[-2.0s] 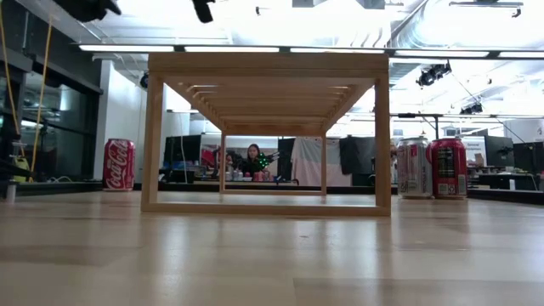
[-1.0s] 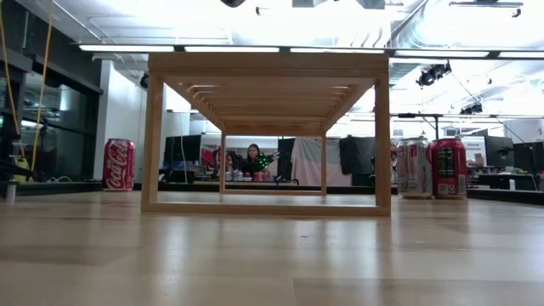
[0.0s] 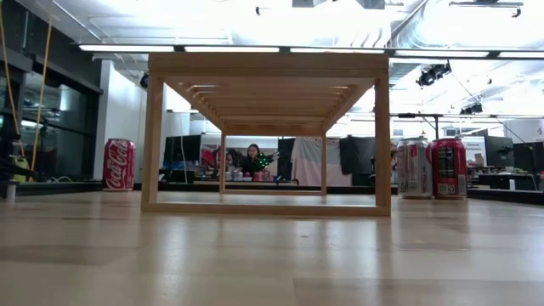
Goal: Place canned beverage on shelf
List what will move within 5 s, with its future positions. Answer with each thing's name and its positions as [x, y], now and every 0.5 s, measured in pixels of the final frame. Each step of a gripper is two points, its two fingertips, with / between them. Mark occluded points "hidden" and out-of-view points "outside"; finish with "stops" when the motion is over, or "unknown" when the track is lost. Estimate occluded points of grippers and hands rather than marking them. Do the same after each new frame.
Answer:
red soda can: hidden hidden [295, 3] [257, 28] [243, 47] hidden hidden hidden hidden hidden hidden
robot's left gripper: outside outside [171, 17]/[198, 0] outside outside outside outside stops
robot's right gripper: outside outside outside [243, 17]/[262, 34] [229, 42]/[249, 52] [234, 64]/[254, 73] [234, 75]/[255, 83] [232, 75]/[253, 84] [230, 74]/[254, 84] [236, 64]/[258, 70] [269, 49]/[287, 54]

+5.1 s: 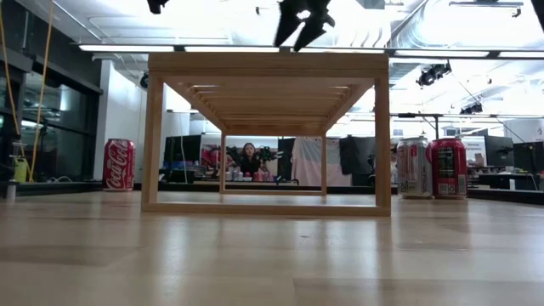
robot's left gripper: outside outside [162, 67]/[187, 55] [119, 115]/[151, 119] [130, 111]/[163, 111] [104, 104]/[141, 108] [88, 124]/[128, 128] [92, 138]/[130, 137] [97, 147]/[133, 148] [95, 152]/[131, 154] [106, 156]/[132, 156]
robot's right gripper: [280, 46]/[297, 51] [332, 37]/[353, 52] [334, 25]/[352, 47] [334, 29]/[352, 51] [336, 33]/[353, 53] [337, 36]/[355, 55] [339, 40]/[357, 59] stops

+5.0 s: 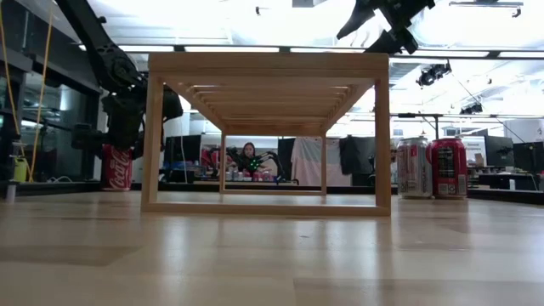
red Coca-Cola can: [117, 165] [138, 148] [161, 80] [175, 3] hidden [260, 2] [272, 2] [299, 5] [357, 18] [325, 29] [292, 52]
robot's left gripper: [106, 156]/[132, 156] [124, 144]/[149, 145] [162, 87]/[178, 73] outside outside outside outside outside [229, 17]/outside outside outside
robot's right gripper: [339, 39]/[357, 59] [339, 39]/[357, 59] [336, 30]/[351, 56] outside outside outside outside outside/[279, 3] [357, 17]/[360, 47] [308, 25]/[317, 47] [274, 64]/[288, 78]

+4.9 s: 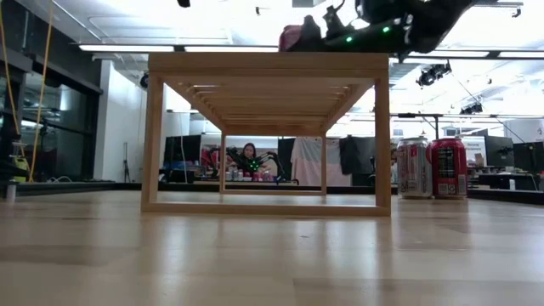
red Coca-Cola can: [293, 51] [289, 58] [285, 65] hidden hidden hidden hidden hidden hidden hidden hidden
robot's right gripper: [279, 60]/[292, 74] [267, 83]/[282, 94] [266, 83]/[284, 96] [270, 68]/[287, 83] [274, 61]/[292, 75] [278, 63]/[301, 73] [280, 62]/[303, 75] [280, 64]/[304, 78] [278, 65]/[300, 81] [276, 62]/[294, 78] [268, 58]/[286, 70]

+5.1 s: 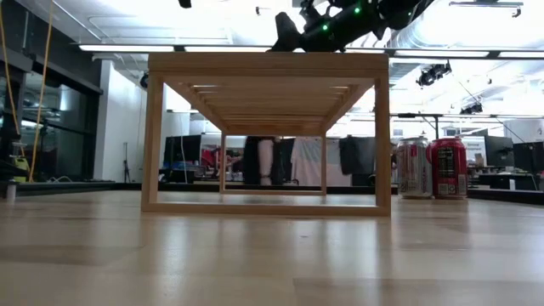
robot's left gripper: outside outside outside outside outside [218, 32]/outside [206, 60]/[224, 35] [205, 60]/[224, 36] [202, 32]/[216, 3] outside outside
robot's right gripper: [266, 61]/[284, 73] [268, 64]/[287, 77] [264, 61]/[285, 78] [268, 52]/[289, 67] [304, 19]/[322, 35] [301, 61]/[303, 62] [287, 95]/[287, 96] [285, 91]/[285, 91] [310, 63]/[310, 63] outside outside

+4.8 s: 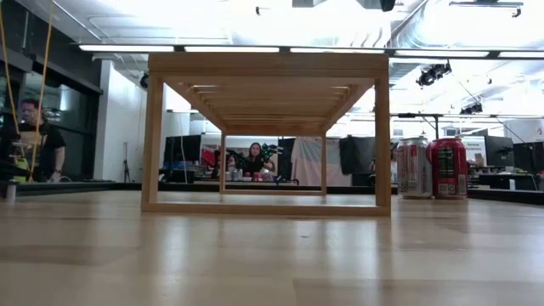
robot's right gripper: outside outside outside outside outside outside [336, 8]/[336, 8] stops

